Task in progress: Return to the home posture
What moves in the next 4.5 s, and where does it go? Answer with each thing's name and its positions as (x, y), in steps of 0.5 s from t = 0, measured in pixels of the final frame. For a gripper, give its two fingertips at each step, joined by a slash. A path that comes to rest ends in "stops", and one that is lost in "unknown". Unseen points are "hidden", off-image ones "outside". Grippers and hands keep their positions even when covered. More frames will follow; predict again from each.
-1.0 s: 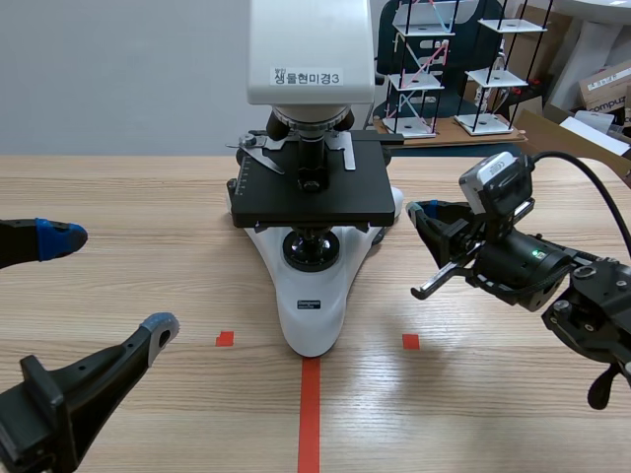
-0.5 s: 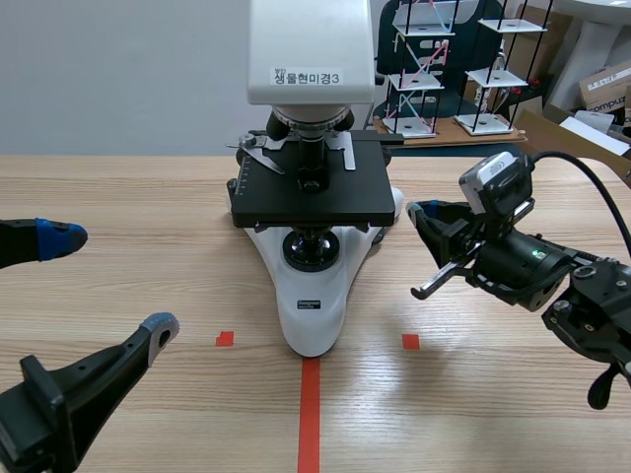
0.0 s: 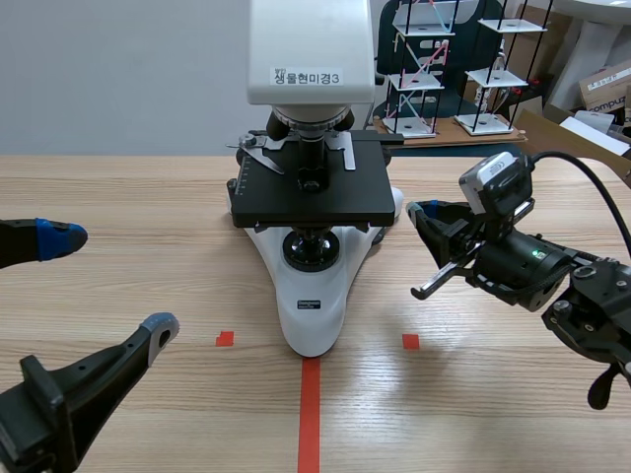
robot's right gripper: (422, 203)/(422, 203) (428, 287)/(481, 249) (471, 375)/(565, 292) (481, 366)/(576, 287) stops

